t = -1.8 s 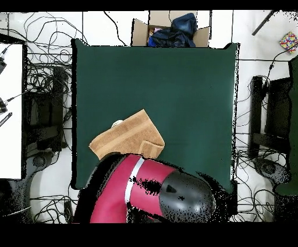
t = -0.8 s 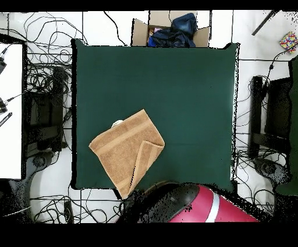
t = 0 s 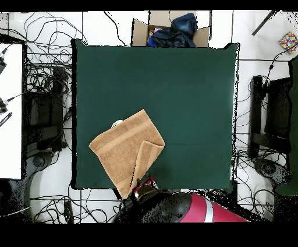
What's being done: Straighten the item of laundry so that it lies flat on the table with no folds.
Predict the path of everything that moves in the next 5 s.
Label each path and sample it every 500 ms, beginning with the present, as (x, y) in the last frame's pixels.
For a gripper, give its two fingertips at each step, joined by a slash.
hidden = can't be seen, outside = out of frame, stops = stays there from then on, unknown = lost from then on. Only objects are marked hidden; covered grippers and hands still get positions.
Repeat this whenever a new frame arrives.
gripper: (138, 179)/(145, 175) (137, 176)/(144, 172) (135, 172)/(142, 167) (133, 164)/(140, 160) (133, 159)/(140, 155) (138, 160)/(145, 156) (141, 156)/(147, 152) (143, 154)/(149, 151) (142, 154)/(149, 151) (142, 151)/(149, 148) (141, 145)/(148, 141)

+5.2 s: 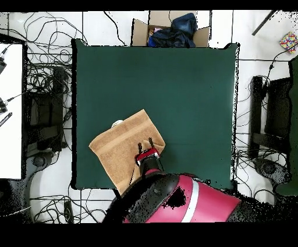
gripper: (139, 144)/(146, 140) (135, 148)/(141, 144) (134, 152)/(141, 148) (137, 152)/(143, 148) (138, 152)/(145, 148) (139, 152)/(145, 148) (139, 152)/(145, 148) (141, 151)/(141, 151) (141, 151)/(141, 151) (142, 151)/(142, 151) (141, 151)/(147, 147)

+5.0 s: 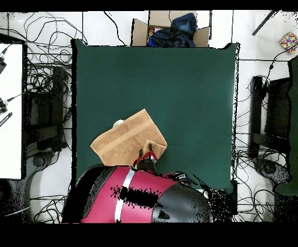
tan towel: (129, 149) (129, 149) (129, 149) (131, 150) (135, 151) (136, 151) (136, 151) (137, 152) stops
gripper: (141, 151)/(147, 147) (141, 151)/(147, 147) (141, 151)/(147, 147) (143, 152)/(149, 148) (147, 153)/(153, 149) (147, 154)/(153, 150) (148, 154)/(154, 150) (151, 162)/(156, 157) (158, 173)/(164, 168) (161, 173)/(166, 168) (164, 174)/(169, 169)

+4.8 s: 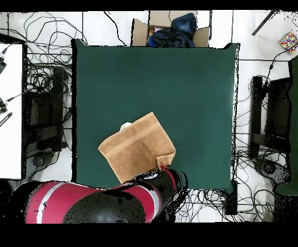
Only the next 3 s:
tan towel: (138, 152) (140, 153) (141, 153) (142, 153) (145, 155) stops
gripper: (162, 173)/(167, 169) (169, 176)/(174, 171) (176, 175)/(181, 171) (177, 175)/(183, 170) (182, 174)/(188, 169) (188, 171)/(193, 167) (190, 176)/(197, 172)

